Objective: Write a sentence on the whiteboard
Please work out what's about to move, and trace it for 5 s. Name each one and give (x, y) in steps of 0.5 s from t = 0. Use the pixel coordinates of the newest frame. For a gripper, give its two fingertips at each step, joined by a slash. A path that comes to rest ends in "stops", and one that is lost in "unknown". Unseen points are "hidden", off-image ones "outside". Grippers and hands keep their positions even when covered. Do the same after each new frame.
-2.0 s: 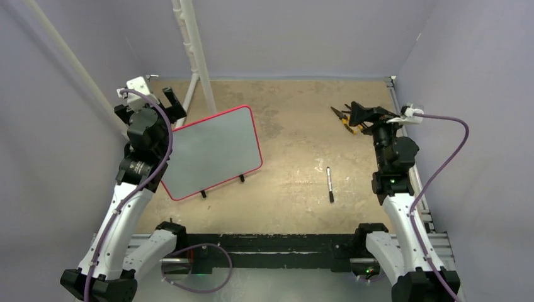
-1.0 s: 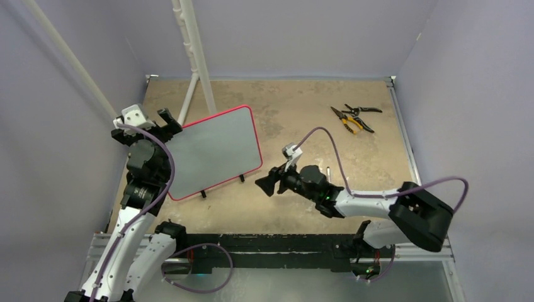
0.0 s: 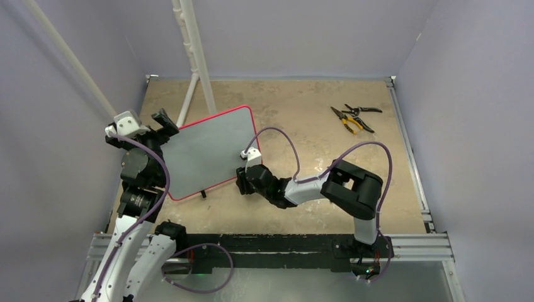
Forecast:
red-framed whiteboard: (209, 153) (209, 153) (223, 148) (238, 140) (244, 137) stops
white marker pen: (330, 182) hidden (330, 182) (330, 182) (330, 182) (330, 182) (330, 182) (328, 182) (321, 180) (314, 164) (310, 151)
black marker cap: (331, 198) hidden (331, 198) (331, 198) (331, 198) (331, 198) (331, 198) (328, 197) (318, 196) (311, 181) (306, 169)
robot's left gripper: (133, 122)/(162, 108) (133, 121)/(163, 108) (131, 122)/(161, 108) (132, 114)/(162, 101) (137, 116)/(167, 104) (141, 118)/(171, 107) (143, 119)/(172, 107) (145, 120)/(174, 109) (151, 118)/(180, 109) (179, 90)/(206, 91) (261, 117)/(279, 129)
robot's right gripper: (237, 182)/(245, 178) (241, 177)/(243, 177) (256, 173)/(256, 173) (270, 164)/(271, 164) (276, 160)/(286, 157) (273, 166)/(290, 162) (310, 165)/(324, 169) (321, 170)/(333, 174) (322, 172)/(322, 172) (315, 155)/(315, 155) (308, 130)/(308, 130)

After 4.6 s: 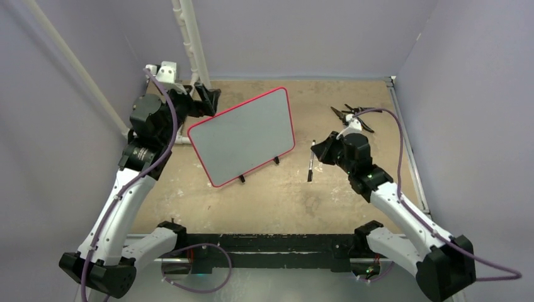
white marker pen: (312, 159) (309, 149) (305, 139) (302, 141) (290, 160) (285, 168) (284, 168) (285, 169) (289, 164) (295, 158) (297, 157)
black marker cap: (310, 176) (305, 166) (301, 156) (297, 158) (280, 169) hidden hidden hidden hidden hidden hidden
robot's left gripper: (194, 86)/(220, 90) (268, 126)/(285, 138) (302, 159)/(311, 166) (305, 164)/(306, 165) (280, 180)/(281, 182) (275, 180)/(276, 182) (276, 184)/(276, 186) (275, 183)/(276, 185) (280, 173)/(281, 175) (283, 170)/(284, 172) (286, 168)/(287, 170)
robot's right gripper: (314, 147)/(314, 147) (306, 127)/(306, 127) (306, 128)/(306, 128) (305, 130)/(306, 129) (288, 142)/(301, 132) (277, 171)/(284, 160) (275, 169)/(279, 163) (277, 167)/(278, 166) (285, 158)/(286, 158) (288, 155)/(289, 154) (291, 153)/(291, 152)

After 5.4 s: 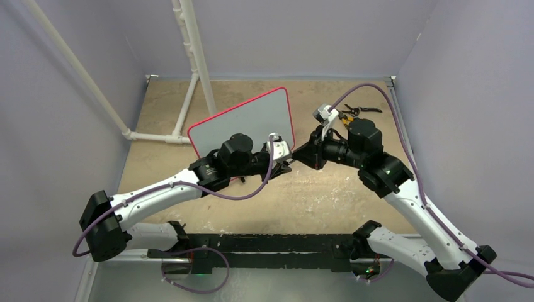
white marker pen: (300, 156) (302, 156) (305, 156) (314, 139) (321, 134) (335, 125) (335, 130) (314, 133) (290, 135) (260, 146) (242, 149)
robot's left gripper: (288, 167)/(289, 169) (290, 170)/(290, 172) (293, 166)/(293, 168) (274, 183)/(274, 185) (263, 193)/(263, 195) (265, 197)/(266, 199) (262, 188)/(270, 201) (259, 128)/(274, 141) (203, 100)/(223, 105) (171, 112)/(194, 112) (188, 134)/(206, 135)
robot's right gripper: (293, 152)/(293, 151) (294, 154)/(294, 153) (297, 152)/(297, 150) (311, 133)/(311, 132) (319, 127)/(320, 125) (330, 119)/(331, 119) (330, 124)/(332, 124) (315, 129)/(316, 128) (290, 133)/(291, 132) (253, 146)/(253, 145) (237, 143)/(238, 142)

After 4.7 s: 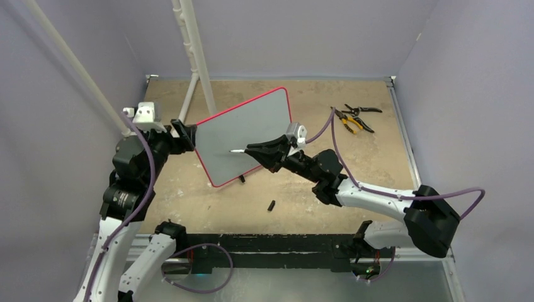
white marker pen: (246, 151) (238, 147) (229, 143) (222, 140) (220, 137) (219, 134) (222, 133) stops
robot's left gripper: (174, 124)/(196, 124) (190, 136)/(207, 137) (185, 136)/(200, 138) (190, 136)/(199, 137) stops
robot's right gripper: (246, 148)/(246, 146) (230, 139)/(230, 138) (223, 140)/(223, 139) (219, 137)/(220, 136) (218, 136)/(219, 135) (217, 132)/(217, 131) (218, 129)/(219, 129) (222, 128)/(223, 127) (220, 131)/(221, 130) (220, 130)/(221, 129) (219, 127)/(220, 126)

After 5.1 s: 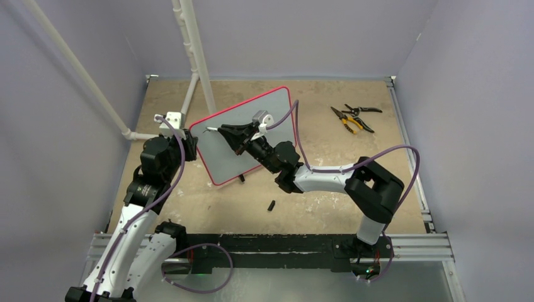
white marker pen: (222, 130) (223, 134) (225, 138) (224, 143) (226, 139) (228, 134) (229, 132) (228, 131) (227, 133) (230, 136) (232, 136)
robot's right gripper: (219, 127)/(220, 126) (220, 130)/(221, 129) (222, 134)/(223, 133) (220, 139)/(221, 138) (221, 137)/(222, 136) (226, 131)/(227, 130) (228, 128)/(229, 127) (225, 127)/(226, 126) (224, 129)/(225, 128) (227, 134)/(228, 133) (229, 131)/(230, 130)

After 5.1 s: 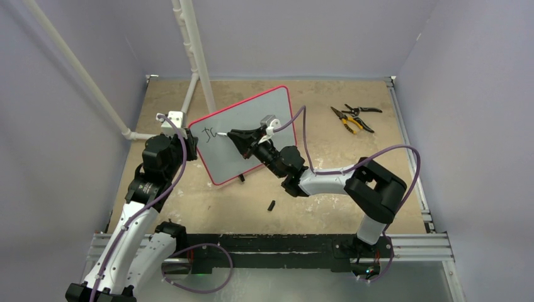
robot's right gripper: (229, 131)/(230, 130) (228, 127)/(229, 126) (227, 128)/(228, 127) (229, 128)/(230, 127) (230, 125)/(231, 124) (232, 129)/(233, 129) (234, 129)/(235, 128) (237, 123)/(238, 123) (235, 123)/(236, 122) (235, 130)/(236, 129) (230, 139)/(231, 138)

